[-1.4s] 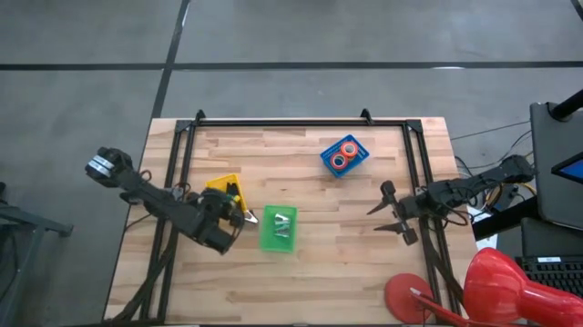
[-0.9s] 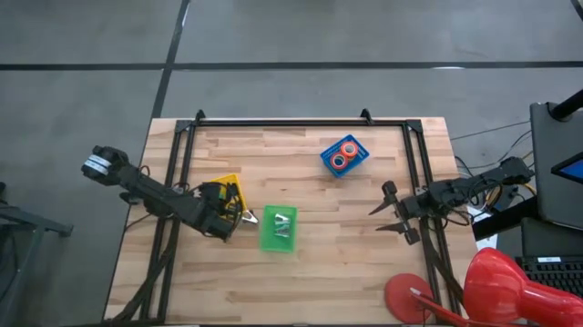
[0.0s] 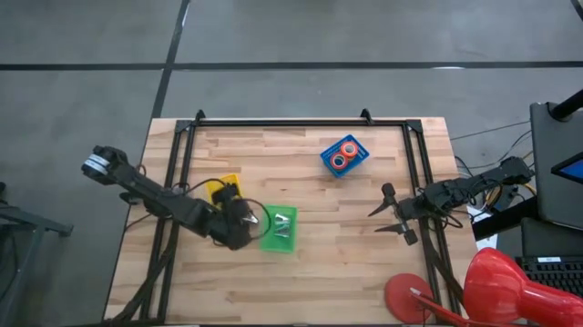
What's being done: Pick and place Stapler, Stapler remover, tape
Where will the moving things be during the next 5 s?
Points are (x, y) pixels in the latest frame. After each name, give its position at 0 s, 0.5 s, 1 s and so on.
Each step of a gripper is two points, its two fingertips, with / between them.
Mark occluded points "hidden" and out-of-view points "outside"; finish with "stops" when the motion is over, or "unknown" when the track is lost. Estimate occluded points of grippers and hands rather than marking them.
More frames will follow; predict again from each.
silver staple remover: (251, 216) hidden hidden hidden hidden (281, 240) stops
robot's left gripper: (248, 206)/(253, 216) (251, 219)/(252, 227) (250, 223)/(250, 228) (252, 226)/(252, 227) (277, 224)/(277, 225) (281, 243)/(281, 244) (283, 234)/(284, 239) (282, 230)/(282, 232) (263, 209)/(263, 209) (238, 195)/(238, 196) (229, 192)/(229, 194)

